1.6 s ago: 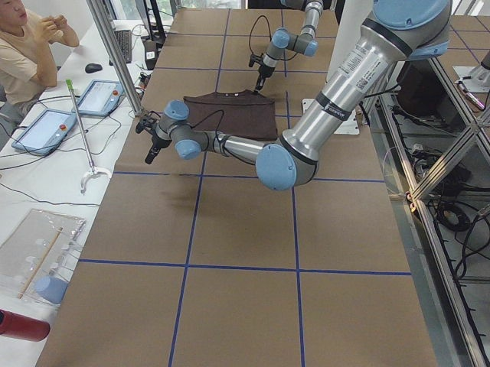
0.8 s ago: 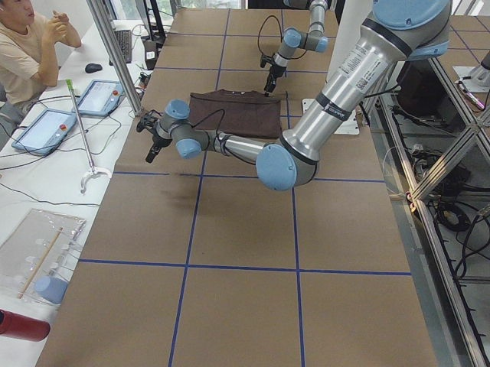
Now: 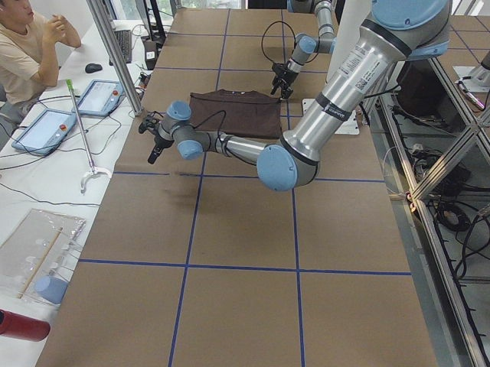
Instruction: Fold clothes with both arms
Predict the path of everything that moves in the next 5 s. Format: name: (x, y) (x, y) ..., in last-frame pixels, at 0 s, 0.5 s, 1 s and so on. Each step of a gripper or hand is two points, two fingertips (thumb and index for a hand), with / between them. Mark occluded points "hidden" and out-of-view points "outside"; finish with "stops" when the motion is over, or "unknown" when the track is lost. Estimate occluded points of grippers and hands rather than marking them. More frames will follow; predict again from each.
robot's left gripper: (151, 163)/(160, 149) (152, 165)/(161, 151) (153, 165)/(162, 151) (154, 166)/(163, 152) (155, 166)/(164, 152) (156, 165)/(166, 152) (157, 165)/(166, 152) (157, 163)/(166, 149) (178, 149)/(184, 134) (223, 135)/(227, 118) (263, 134)/(262, 121)
robot's right gripper: (278, 102)/(272, 95) (277, 102)/(273, 97) (280, 103)/(276, 98) (280, 103)/(277, 99) (275, 98)/(275, 97) (275, 90)/(275, 90) (281, 90)/(281, 90) (282, 90)/(280, 85) (272, 80)/(269, 73) (265, 75)/(263, 69) (264, 75)/(262, 69)

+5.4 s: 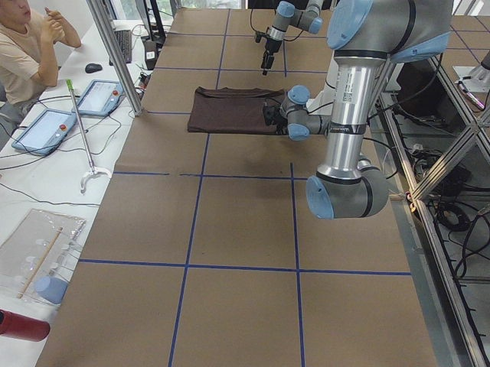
robot's left gripper: (276, 133)/(274, 125) (280, 133)/(278, 125) (281, 135)/(279, 127) (283, 134)/(282, 127) (286, 133)/(285, 127) (286, 129)/(285, 128) stops
robot's right gripper: (264, 75)/(262, 69) (264, 75)/(262, 69) (264, 75)/(262, 69) (264, 75)/(262, 69) (264, 75)/(262, 69) (264, 75)/(263, 69) (263, 85)/(265, 78) (272, 92)/(271, 85) (278, 93)/(277, 91) stops

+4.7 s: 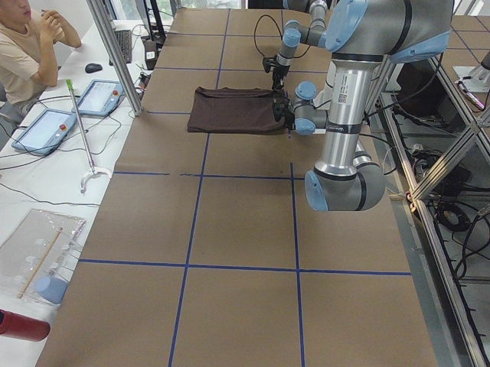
human hand on the left: (52, 18)/(57, 20) (52, 18)/(57, 20) (52, 18)/(57, 20) (52, 19)/(57, 20) (53, 19)/(57, 21) (53, 19)/(57, 21) (51, 26)/(55, 28) (43, 55)/(46, 58) (34, 84)/(37, 88) (27, 107)/(30, 112) (26, 107)/(28, 112)
human hand on the right: (47, 15)/(41, 11) (47, 16)/(43, 11) (48, 16)/(44, 12) (48, 16)/(44, 12) (48, 16)/(43, 12) (47, 16)/(42, 12) (45, 16)/(40, 12) (37, 17)/(32, 13) (28, 17)/(23, 13) (23, 21)/(19, 17) (33, 35)/(30, 37)

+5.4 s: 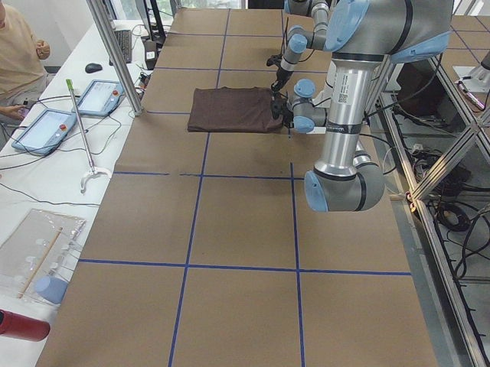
dark brown shirt: (237, 110) (243, 111) (249, 113) (250, 113) (247, 114) stops
human hand on the left: (25, 107)/(28, 112) (27, 93)/(30, 97) (28, 79)/(33, 83) (25, 83)/(30, 87) (18, 104)/(24, 110) (20, 111)/(24, 116) (23, 111)/(27, 115) (23, 113)/(26, 117) (25, 106)/(28, 109) (30, 79)/(34, 80) (34, 52)/(40, 51)
human hand on the right: (40, 46)/(38, 50) (38, 56)/(36, 61) (36, 67)/(34, 71) (33, 80)/(30, 85) (29, 96)/(25, 101) (30, 102)/(26, 108) (32, 103)/(27, 108) (31, 104)/(27, 109) (31, 96)/(26, 101) (32, 71)/(27, 75) (33, 46)/(28, 49)
robot's left gripper: (283, 124)/(283, 123) (290, 102)/(290, 101) (290, 94)/(290, 94) (263, 98)/(263, 97) (240, 106)/(240, 105) (226, 121)/(226, 120) (225, 130)/(225, 130) (225, 129)/(225, 122) (221, 130)/(224, 115) stops
robot's right gripper: (274, 96)/(274, 95) (280, 79)/(280, 79) (286, 74)/(286, 74) (266, 78)/(266, 78) (246, 89)/(246, 88) (235, 97)/(236, 96) (233, 97)/(233, 96) (230, 98)/(236, 92) (237, 104)/(241, 94) (244, 109)/(244, 97) (234, 106)/(235, 95)

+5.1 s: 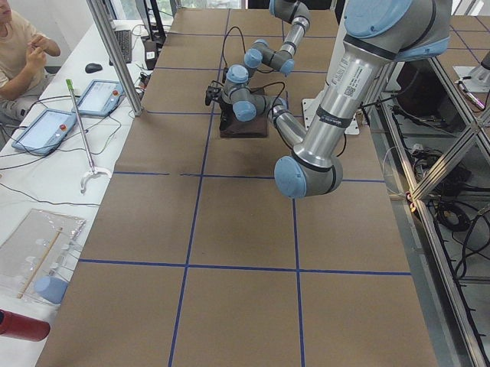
dark brown shirt: (244, 114) (237, 111) (229, 109) (226, 108) stops
human hand on the left: (35, 47)/(41, 47) (40, 37)/(45, 38) (44, 26)/(49, 29) (47, 21)/(52, 25) (49, 21)/(54, 24) (51, 20)/(56, 23) stops
human hand on the right: (33, 42)/(28, 45) (39, 34)/(35, 35) (46, 26)/(43, 25) (49, 21)/(46, 20) (50, 20)/(46, 19) (50, 19)/(47, 18) (52, 18)/(48, 17) (53, 18)/(50, 15) (51, 17)/(48, 15) stops
robot's left gripper: (221, 128)/(224, 113) (221, 128)/(224, 113) (222, 129)/(224, 114) (215, 131)/(216, 117) (202, 135)/(203, 122) (184, 149)/(188, 137) (178, 141)/(185, 128) (171, 154)/(185, 142) (179, 215)/(194, 196) (206, 259)/(214, 233) (228, 267)/(233, 240)
robot's right gripper: (231, 106)/(232, 94) (206, 95)/(209, 84) (194, 84)/(199, 74) (193, 77)/(197, 67) (194, 76)/(198, 67) (195, 76)/(198, 66) (199, 62)/(201, 53) (213, 24)/(212, 16) (233, 7)/outside (255, 11)/(255, 4) (256, 10)/(257, 4)

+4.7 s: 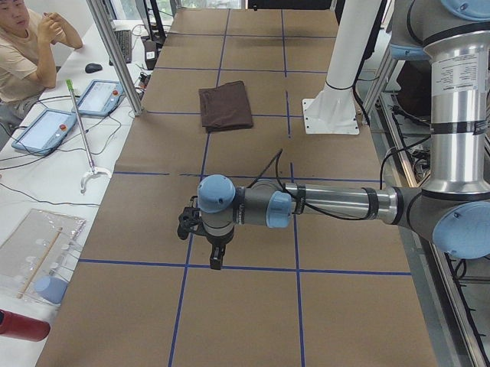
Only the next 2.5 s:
robot's right gripper: (256, 11)/(257, 5) (256, 9)/(257, 3) (256, 4)/outside (259, 7)/(259, 0) stops

